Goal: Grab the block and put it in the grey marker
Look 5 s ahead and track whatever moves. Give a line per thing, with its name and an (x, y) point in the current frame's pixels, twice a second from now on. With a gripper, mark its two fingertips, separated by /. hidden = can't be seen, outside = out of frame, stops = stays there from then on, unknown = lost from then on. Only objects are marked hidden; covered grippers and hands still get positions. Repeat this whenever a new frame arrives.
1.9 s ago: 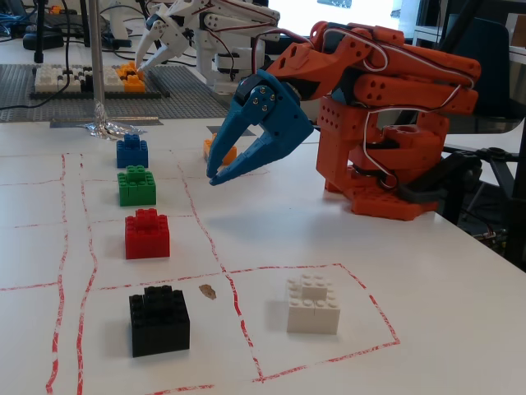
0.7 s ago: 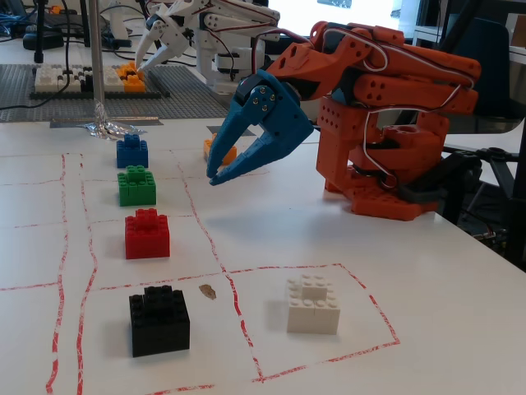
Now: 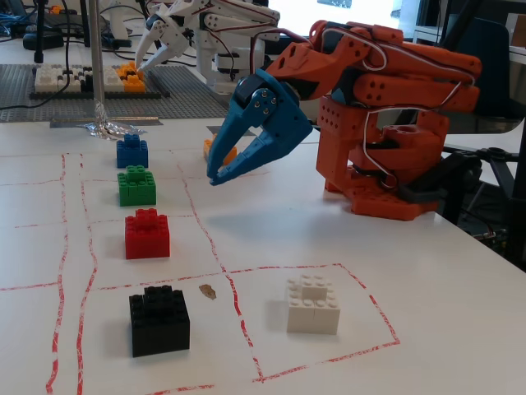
white toy block: (313, 304) (313, 304) (313, 304) (313, 304) (313, 304) (313, 303) (316, 290) (323, 234) (302, 150) (249, 91) (232, 85)
blue gripper: (211, 178)/(212, 184) (224, 123)/(224, 123) (310, 156)/(311, 150) (353, 246)/(336, 211) (357, 305)/(332, 255) (328, 324)/(313, 272) (310, 319)/(304, 271) (317, 262)/(314, 225) (290, 170)/(302, 147) (230, 103)/(262, 84) (212, 93)/(246, 81)

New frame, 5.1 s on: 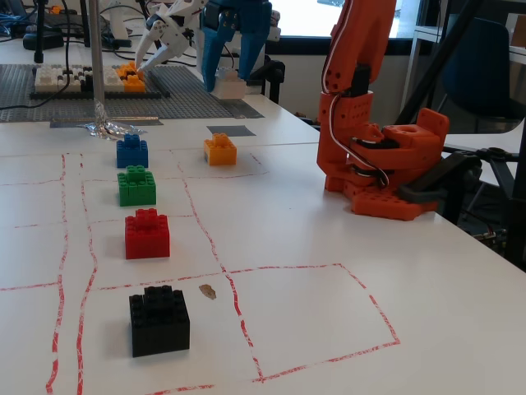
white toy block: (228, 84) (227, 98) (222, 114) (235, 118) stops
blue gripper: (209, 91)/(243, 80) (210, 105)/(241, 96) (206, 119)/(236, 114) (219, 123)/(247, 118) (204, 119)/(247, 118) (237, 72)/(255, 72) (242, 80)/(248, 80) (222, 129)/(226, 135) (218, 170)/(222, 177) (220, 185)/(223, 192) (217, 181)/(219, 188)

